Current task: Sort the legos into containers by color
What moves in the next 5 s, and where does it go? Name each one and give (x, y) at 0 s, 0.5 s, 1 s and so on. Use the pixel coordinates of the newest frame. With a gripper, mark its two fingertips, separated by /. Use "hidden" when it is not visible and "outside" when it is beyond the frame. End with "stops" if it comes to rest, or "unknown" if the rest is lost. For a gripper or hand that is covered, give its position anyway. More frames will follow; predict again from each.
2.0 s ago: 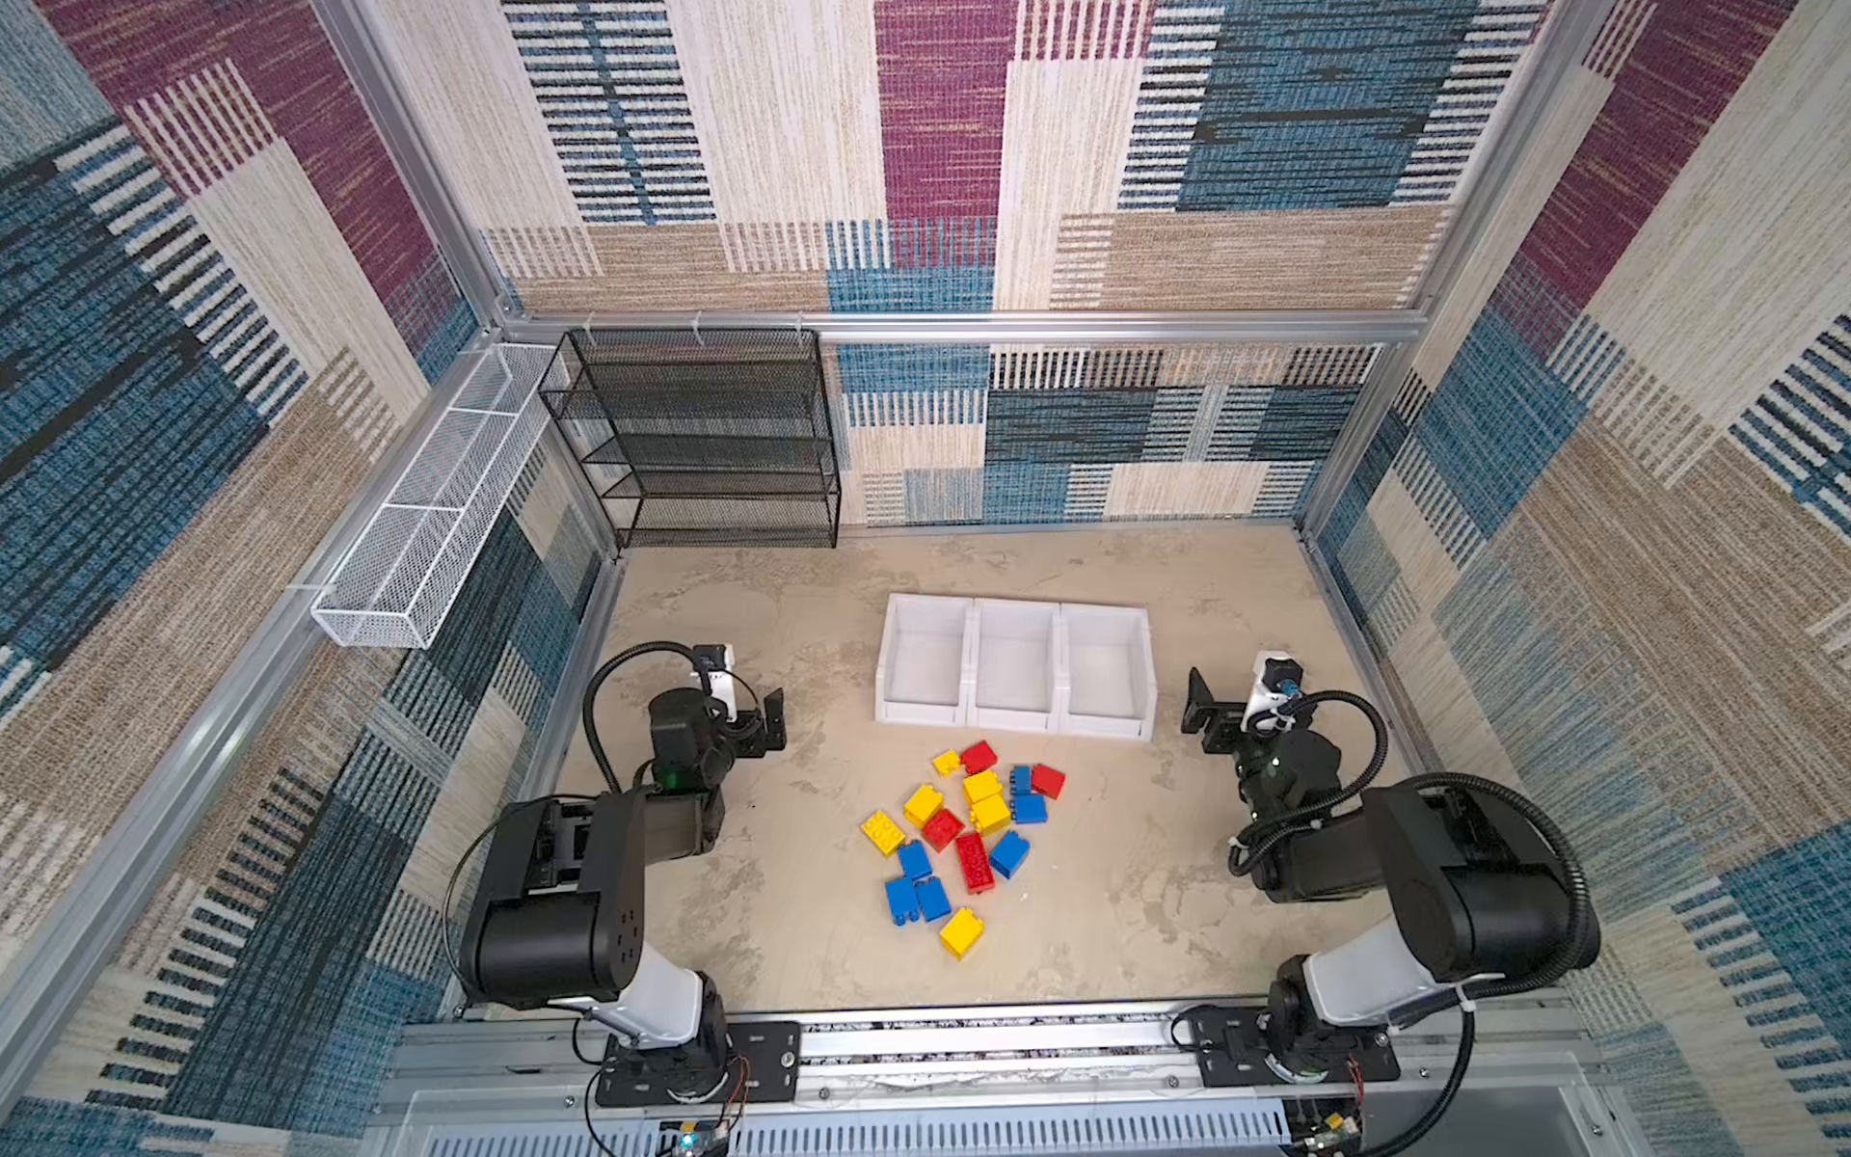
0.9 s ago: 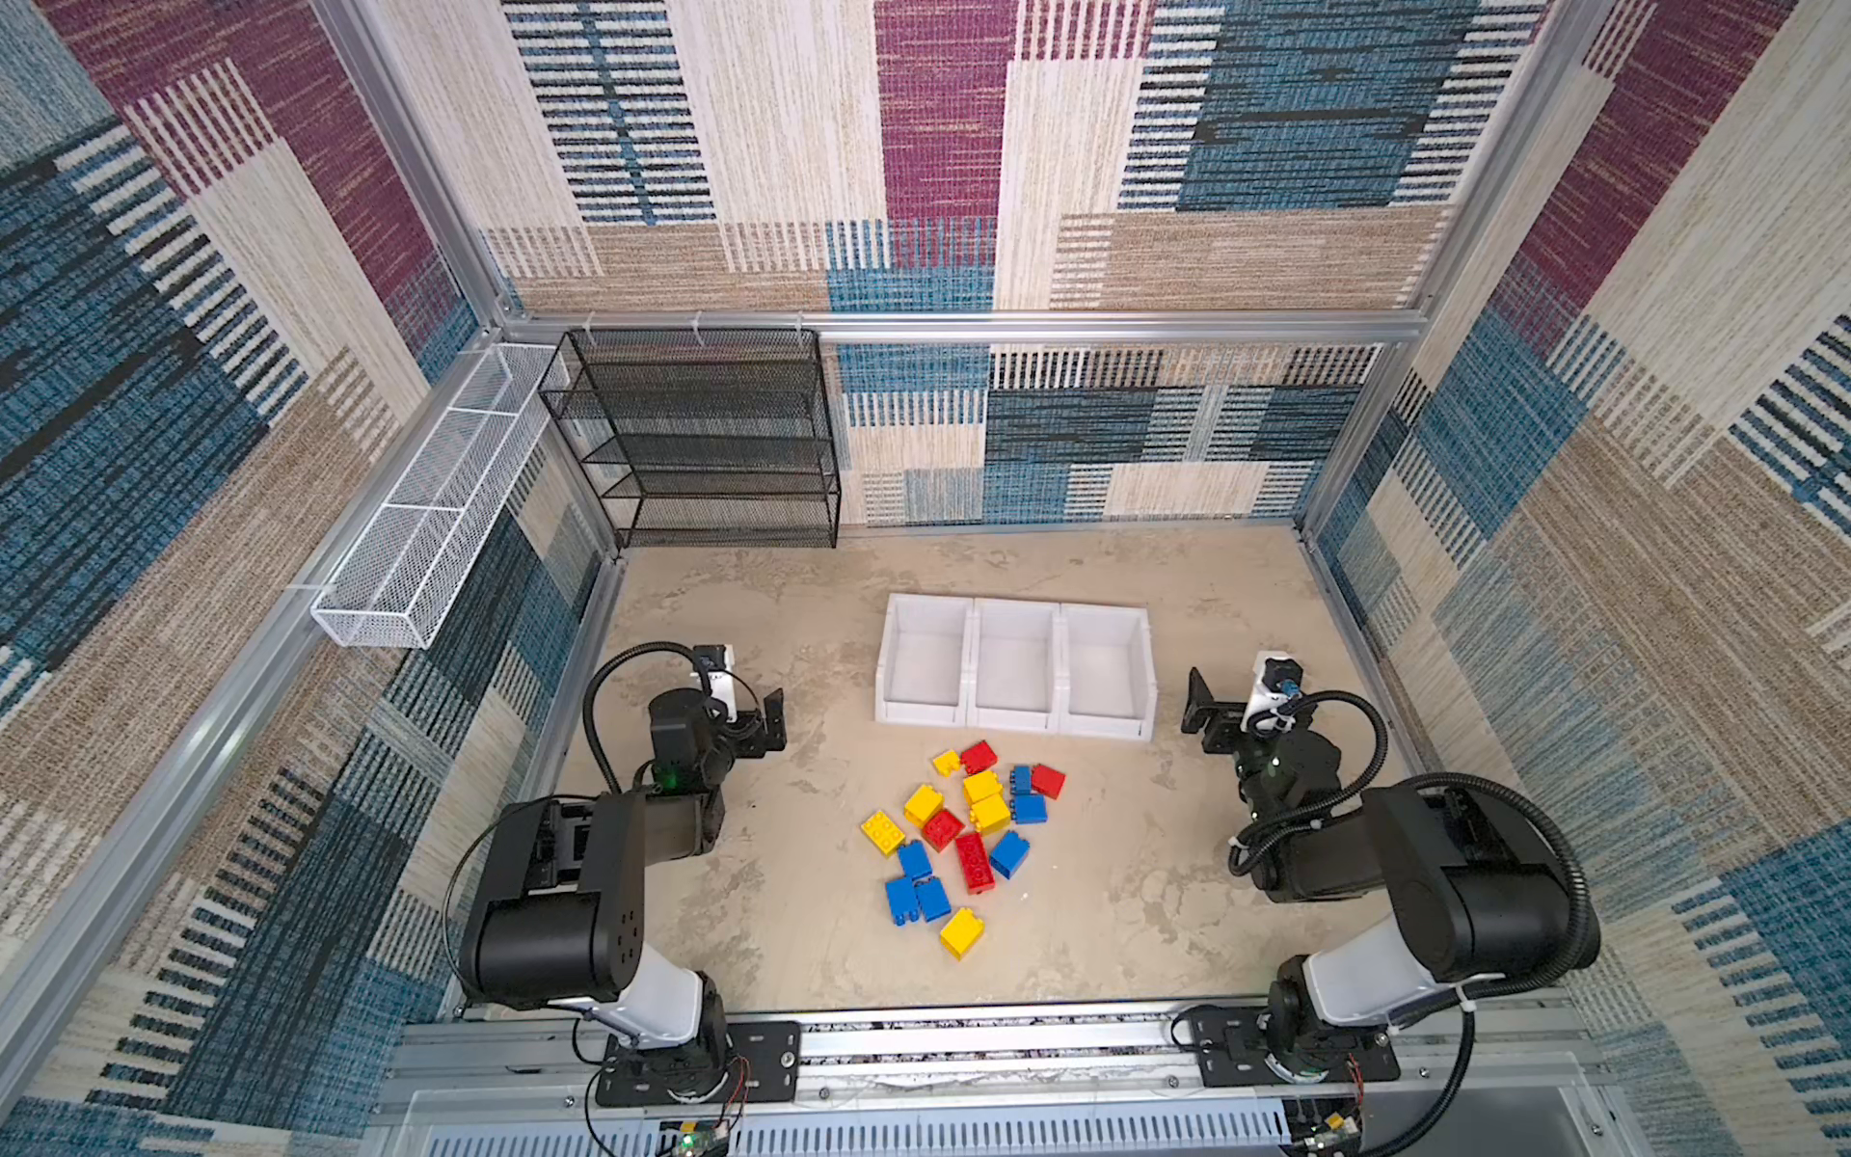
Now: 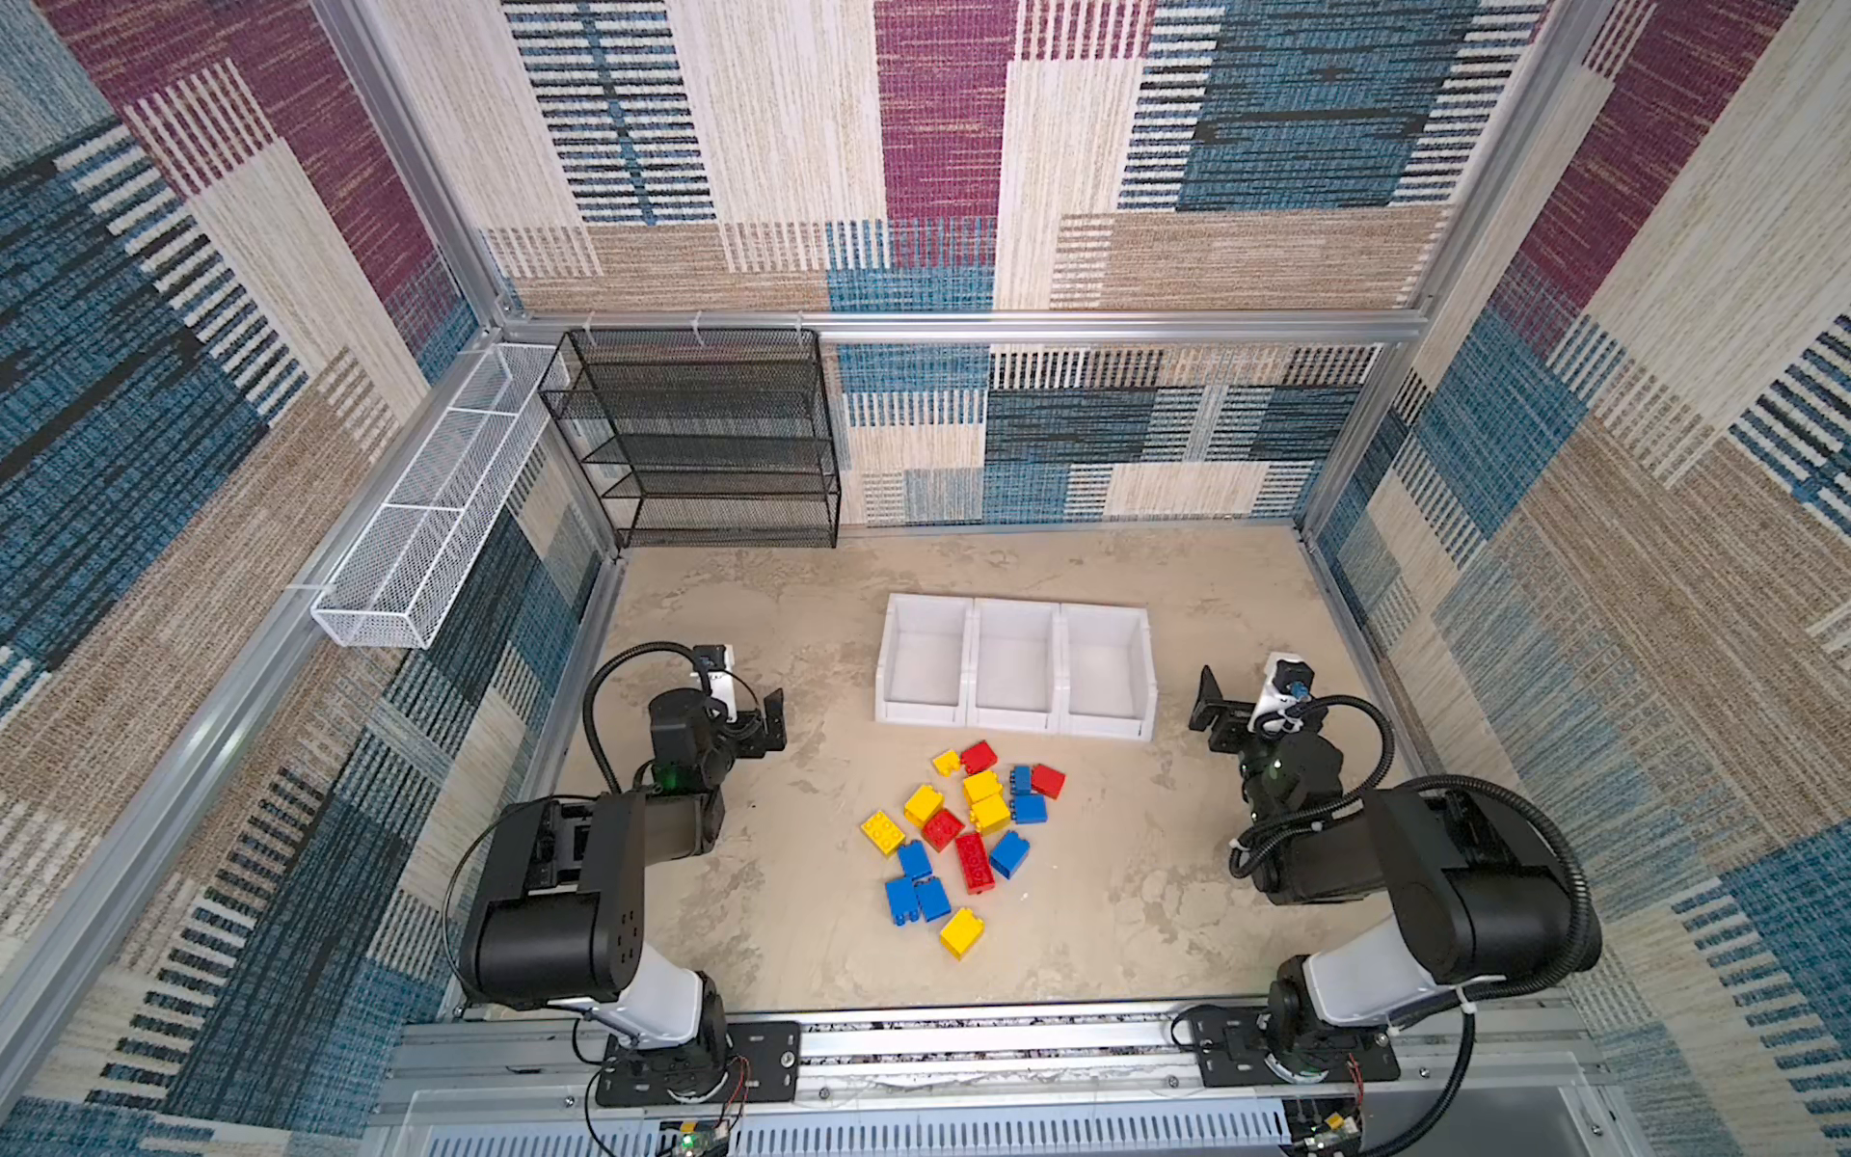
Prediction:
yellow lego brick: (989, 813) (989, 813) (989, 813) hidden hidden hidden hidden hidden hidden (1099, 686) (1099, 686)
robot's left gripper: (712, 693)/(779, 694) (714, 655)/(786, 647) (760, 735)/(822, 717) (783, 770)/(839, 749) (788, 769)/(843, 748) (797, 779)/(848, 758) (807, 787)/(856, 766) (812, 789)/(862, 770) (820, 795)/(871, 778) (858, 802)/(910, 797) (959, 819)/(1007, 845)
robot's right gripper: (1207, 670)/(1282, 678) (1080, 626)/(1152, 615) (983, 808)/(1040, 784) (972, 819)/(1012, 800) (973, 817)/(1000, 805) (982, 722)/(1012, 711) (995, 676)/(1022, 667) (1036, 651)/(1065, 645) (1090, 680)/(1119, 677) (1085, 660)/(1135, 657) (1112, 691)/(1166, 692)

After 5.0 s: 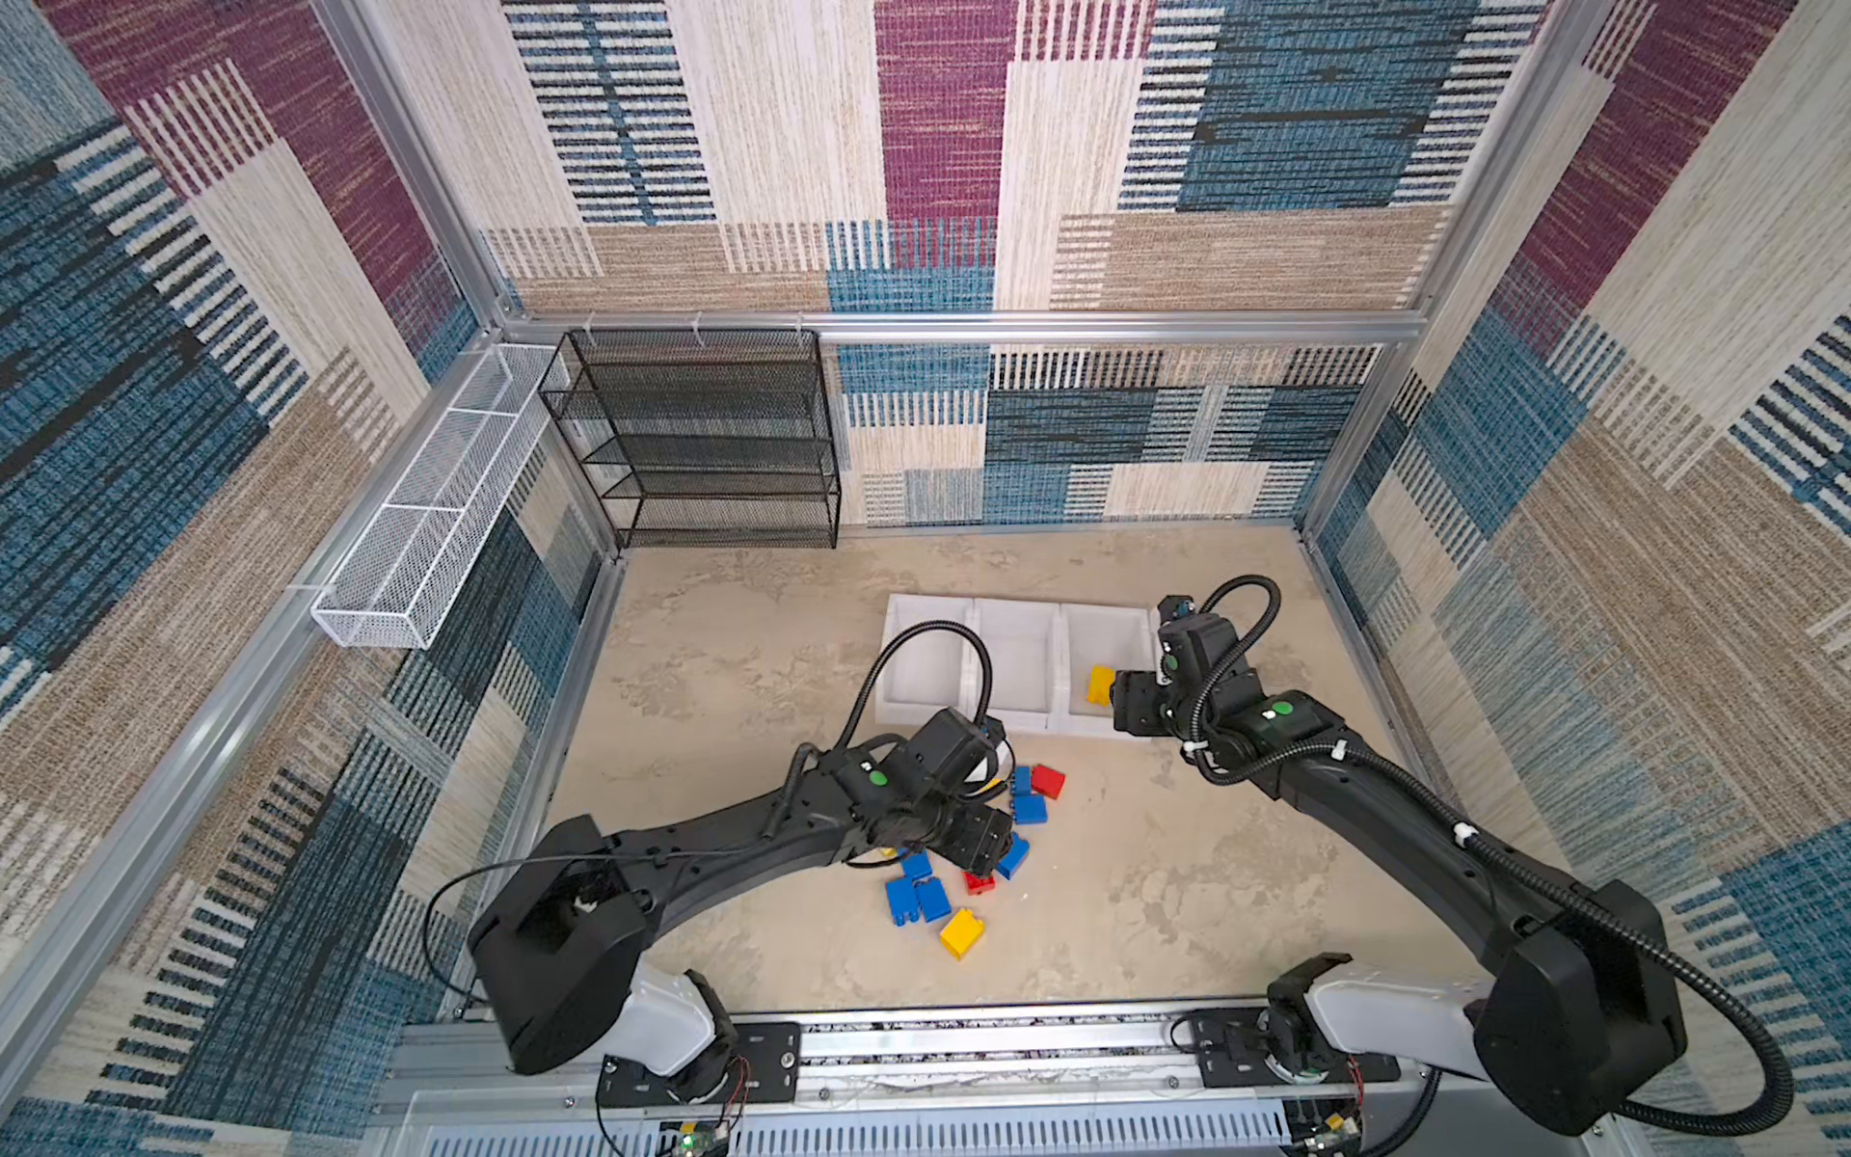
blue lego brick: (1009, 853) hidden hidden hidden hidden (1016, 686) stops
robot's left gripper: (959, 819)/(1007, 845) (988, 838)/(1025, 866) (999, 838)/(1023, 856) (971, 717)/(996, 728) (994, 661)/(1016, 670) (990, 658)/(1030, 673) (902, 693)/(958, 704) (795, 749)/(872, 748) (776, 759)/(853, 751) (778, 758)/(854, 750) (786, 777)/(859, 767)
robot's right gripper: (1112, 691)/(1166, 692) (1121, 709)/(1175, 711) (1125, 712)/(1177, 715) (1128, 704)/(1180, 707) (1129, 705)/(1181, 710) (1131, 713)/(1184, 718) (1088, 736)/(1138, 733) (953, 847)/(998, 825) (952, 858)/(981, 843) (942, 826)/(964, 815) (905, 654)/(928, 645)

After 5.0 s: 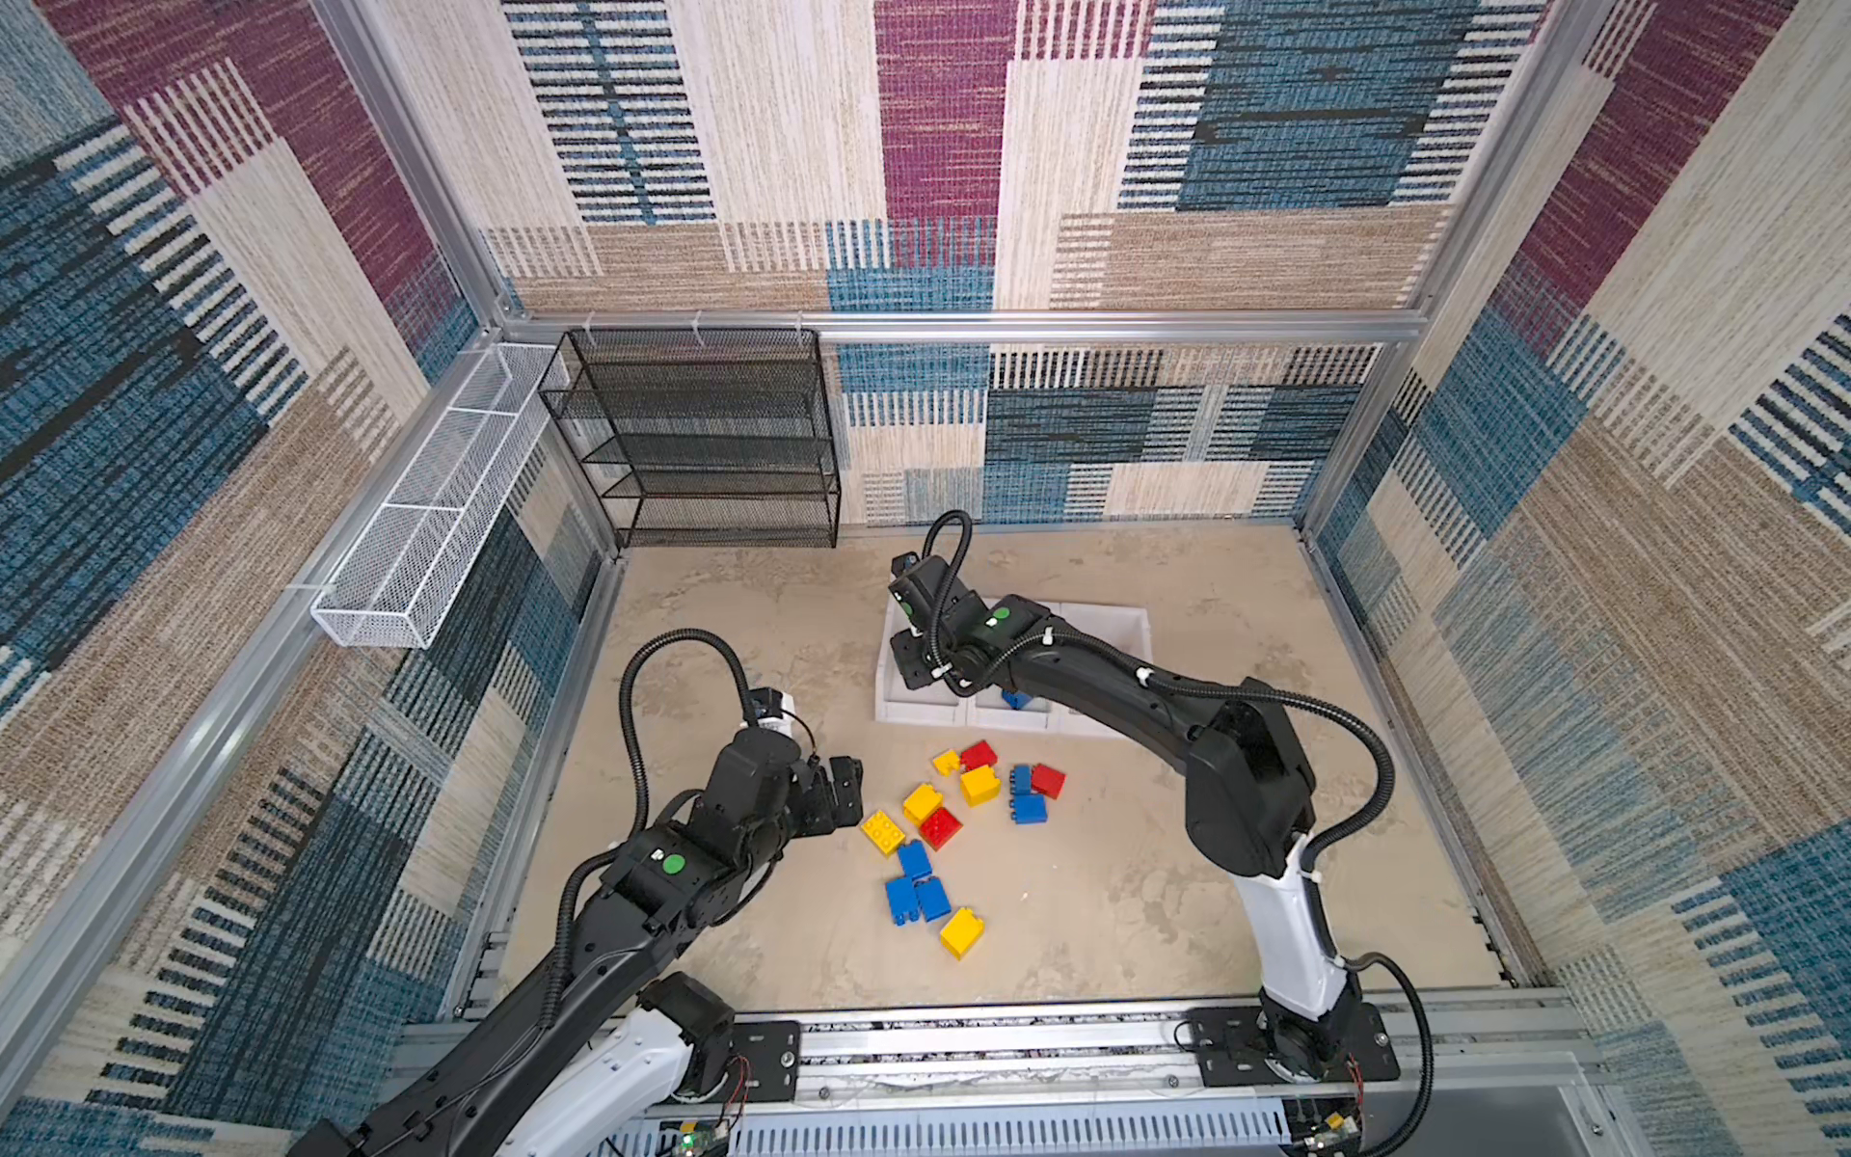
yellow lego brick: (882, 833) (882, 833) (882, 833) (883, 833) (885, 833) (885, 833) hidden hidden (1087, 703) (1087, 703) hidden
robot's left gripper: (786, 777)/(859, 767) (798, 801)/(867, 788) (809, 821)/(875, 806) (841, 844)/(896, 827) (867, 831)/(910, 820) (881, 824)/(905, 819) (958, 746)/(981, 746) (1080, 665)/(1102, 667) (1089, 663)/(1125, 665) (1006, 676)/(1044, 678) (889, 746)/(931, 744)
robot's right gripper: (905, 654)/(928, 645) (895, 651)/(935, 635) (913, 651)/(956, 635) (985, 711)/(1030, 699) (1028, 735)/(1075, 729) (1039, 739)/(1087, 735) (1091, 711)/(1143, 714) (1140, 713)/(1195, 722) (1144, 718)/(1200, 727) (1122, 736)/(1178, 742) (1049, 768)/(1096, 767)

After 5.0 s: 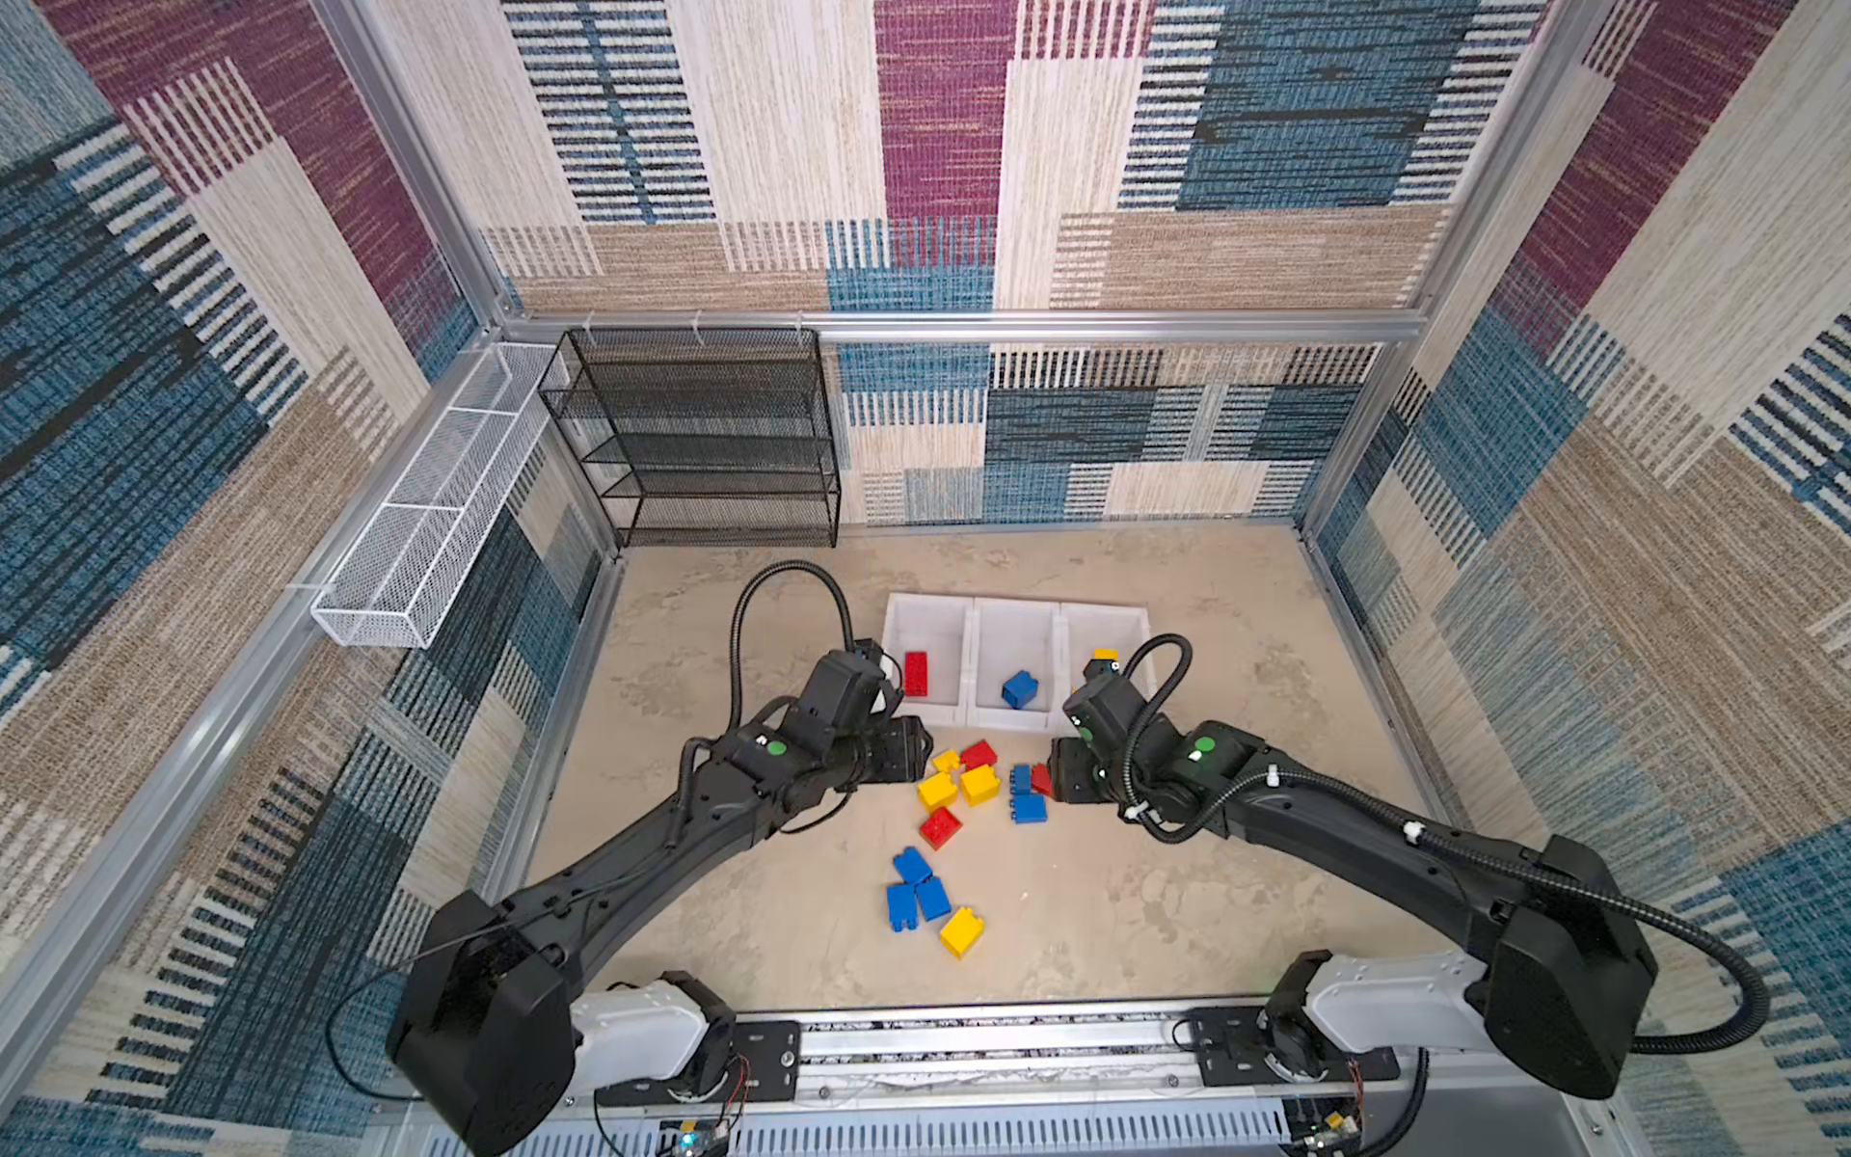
small blue lego brick: (1021, 781) hidden hidden hidden hidden (1035, 697) hidden hidden (1035, 694) stops
robot's left gripper: (889, 746)/(931, 744) (861, 792)/(904, 786) (863, 798)/(905, 792) (861, 806)/(903, 799) (854, 809)/(896, 802) (847, 826)/(890, 817) (846, 848)/(889, 841) (860, 918)/(907, 913) (888, 916)/(934, 915) (889, 909)/(913, 908) (942, 780)/(967, 782)
robot's right gripper: (1049, 768)/(1096, 767) (1013, 774)/(1049, 770) (1004, 777)/(1026, 774) (1005, 774)/(1021, 771) (996, 677)/(1012, 674) (974, 657)/(1014, 649) (990, 671)/(1033, 664) (1018, 705)/(1063, 700) (1029, 719)/(1074, 715) (1038, 724)/(1081, 722) (1062, 732)/(1105, 733)

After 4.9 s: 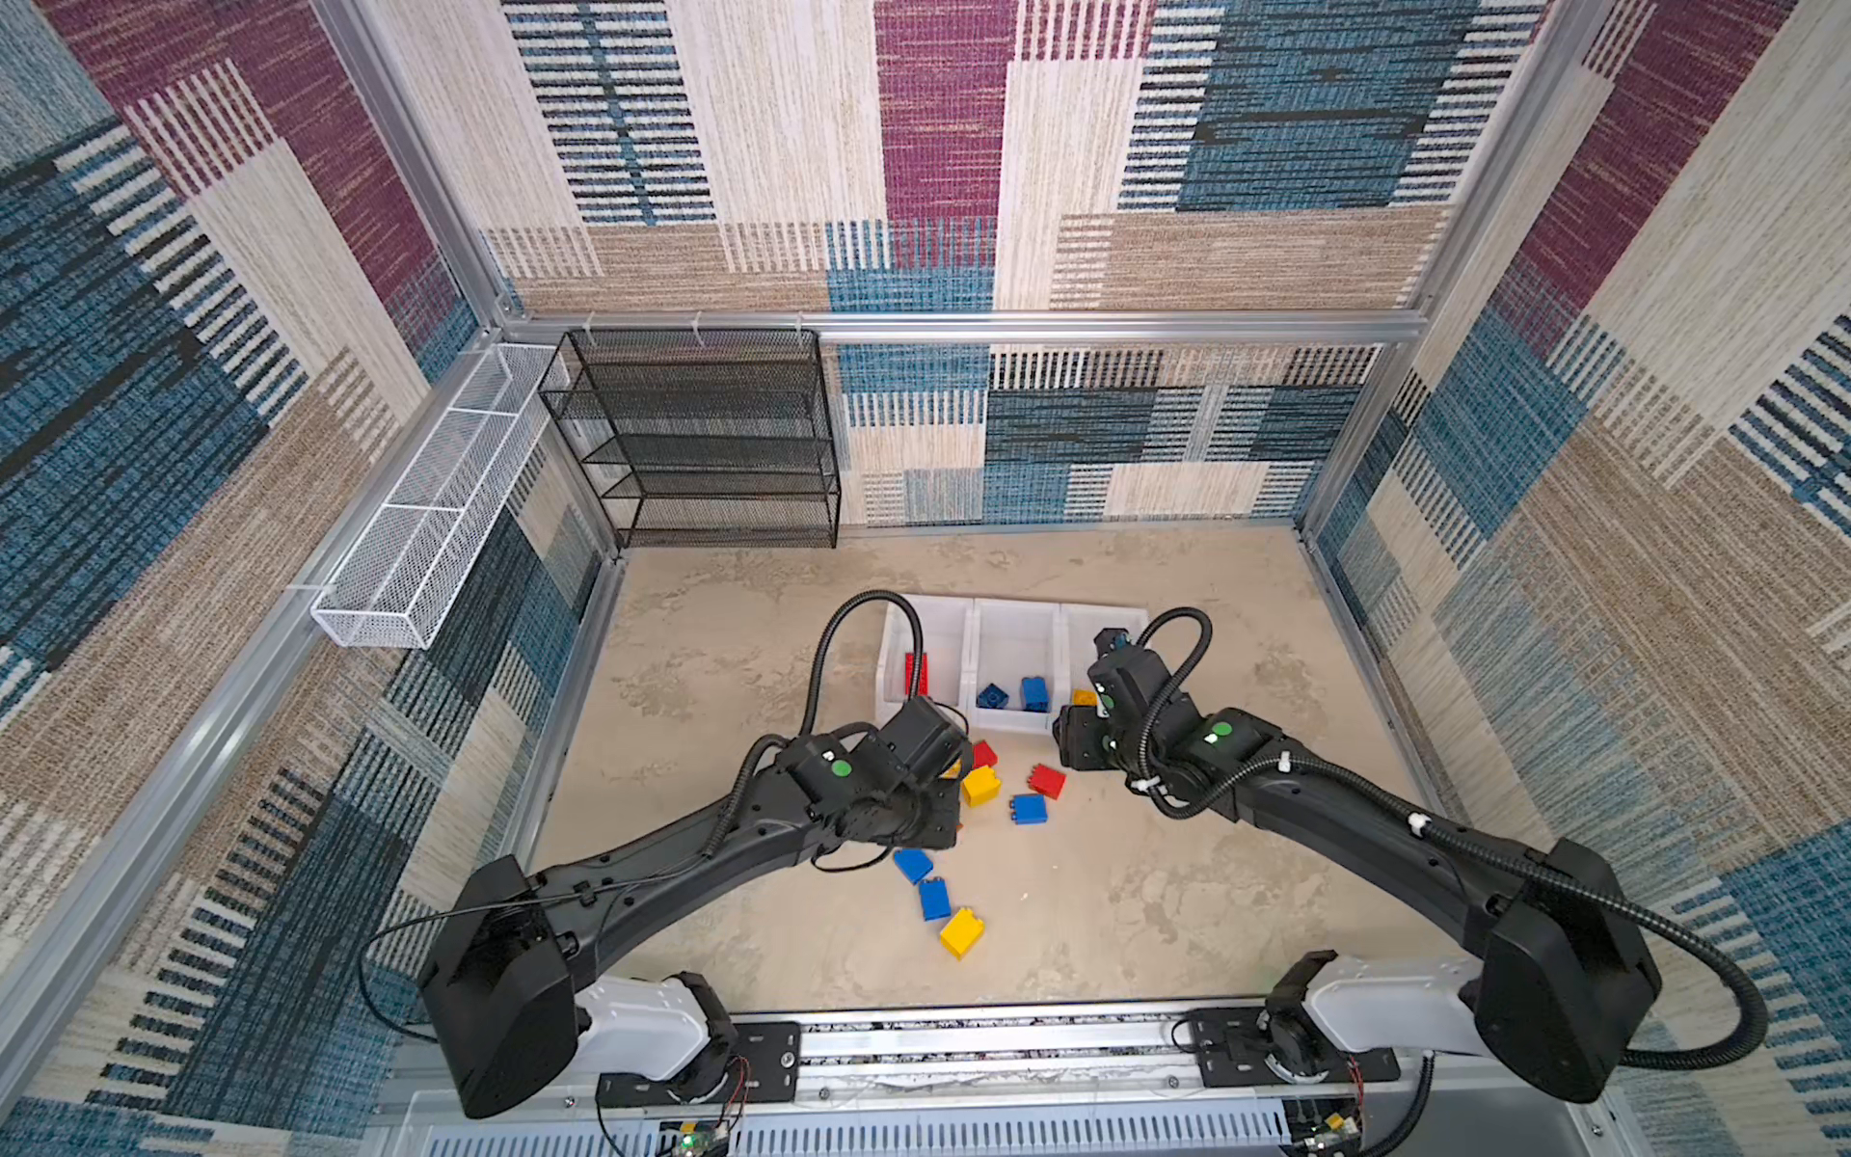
small red lego brick: (1047, 781) (1047, 781) (1047, 781) (1047, 781) hidden hidden hidden hidden hidden (940, 697) (940, 697)
robot's left gripper: (927, 818)/(952, 820) (999, 659)/(1022, 661) (993, 662)/(1029, 666) (952, 679)/(992, 682) (854, 757)/(899, 756) (826, 786)/(873, 782) (825, 790)/(873, 787) (824, 789)/(871, 786) (819, 805)/(866, 800) (813, 819)/(860, 812) (815, 826)/(862, 819)
robot's right gripper: (1055, 729)/(1098, 728) (1087, 753)/(1130, 757) (1091, 760)/(1136, 765) (1082, 772)/(1127, 776) (1043, 779)/(1093, 781) (1025, 775)/(1074, 777) (1031, 774)/(1062, 776) (1012, 738)/(1043, 739) (925, 647)/(954, 642) stops

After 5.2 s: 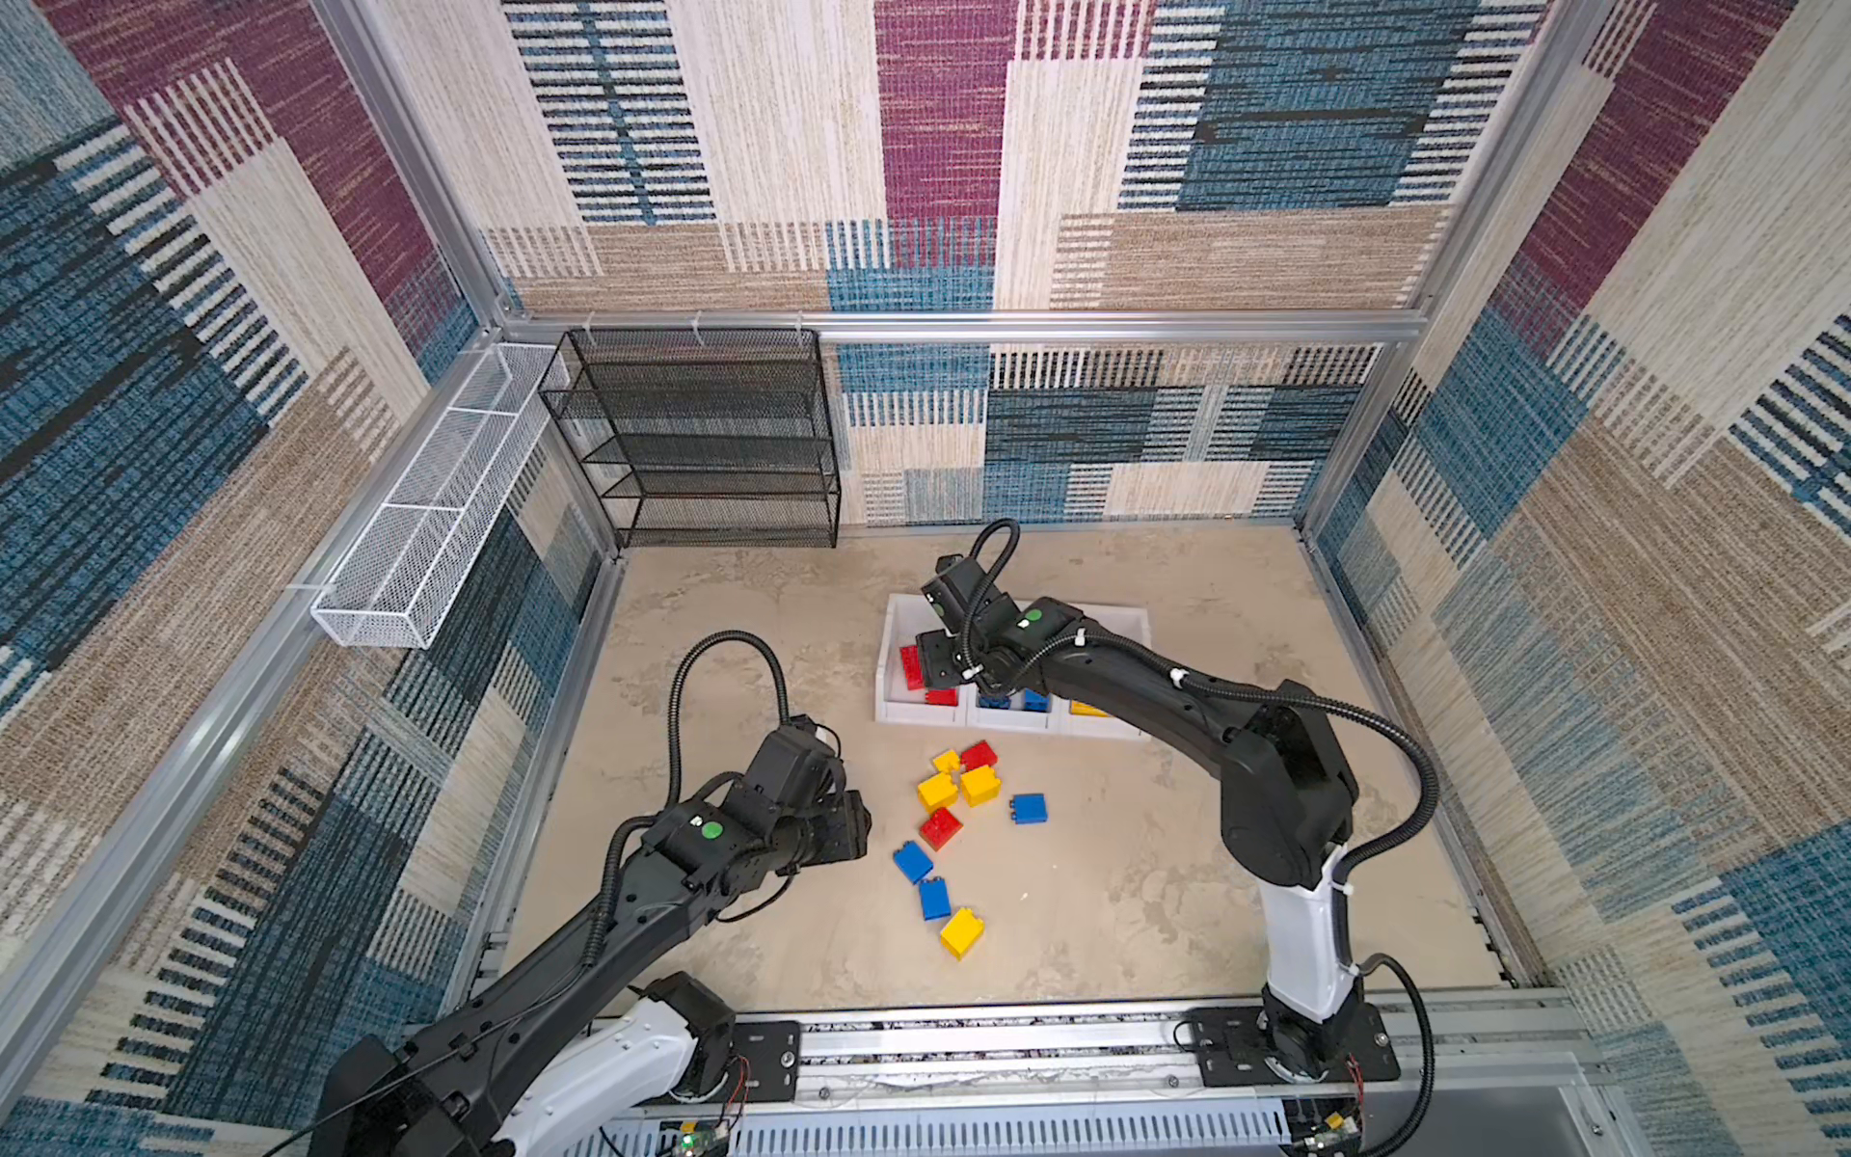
red lego brick: (940, 827) (940, 827) (940, 827) hidden hidden hidden hidden hidden (928, 691) stops
robot's left gripper: (822, 828)/(869, 821) (867, 828)/(913, 825) (920, 820)/(962, 835) (928, 828)/(949, 840) (971, 766)/(990, 777) (917, 666)/(936, 670) (913, 663)/(947, 670) (899, 672)/(935, 679) (857, 747)/(896, 748) (834, 794)/(874, 791) (832, 800)/(872, 796)
robot's right gripper: (924, 660)/(969, 651) (999, 712)/(1049, 707) (1036, 737)/(1086, 739) (1041, 742)/(1092, 745) (1049, 742)/(1101, 746) (1059, 746)/(1110, 751) (1063, 753)/(1114, 758) (1058, 763)/(1109, 767) (984, 782)/(1033, 774) (959, 791)/(1001, 778) (967, 794)/(997, 784)

